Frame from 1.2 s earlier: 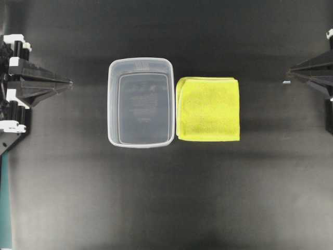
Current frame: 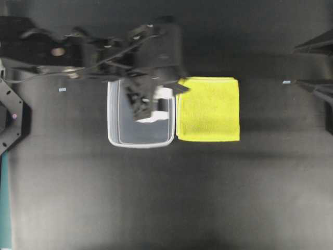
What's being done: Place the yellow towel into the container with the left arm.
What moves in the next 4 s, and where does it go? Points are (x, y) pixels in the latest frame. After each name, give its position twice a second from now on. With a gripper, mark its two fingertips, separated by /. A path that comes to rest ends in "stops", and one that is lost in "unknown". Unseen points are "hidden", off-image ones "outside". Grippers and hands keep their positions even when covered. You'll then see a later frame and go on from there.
yellow towel: (208, 109) (208, 109) (208, 109) (208, 111) (193, 107) (161, 100) (146, 101) (145, 105) (144, 107)
robot's left gripper: (188, 74)/(189, 89) (216, 72)/(215, 110) (214, 87)/(213, 119) (213, 100)/(212, 116) (218, 99)/(217, 105) (157, 87)/(156, 93) (146, 93)/(146, 99) (144, 84)/(143, 111) (130, 70)/(129, 111)
robot's right gripper: (302, 83)/(299, 43) (317, 83)/(313, 41) (322, 82)/(317, 39) (326, 81)/(321, 39) (329, 81)/(323, 39) (331, 82)/(325, 40) (331, 82)/(325, 40) (331, 82)/(325, 40) outside

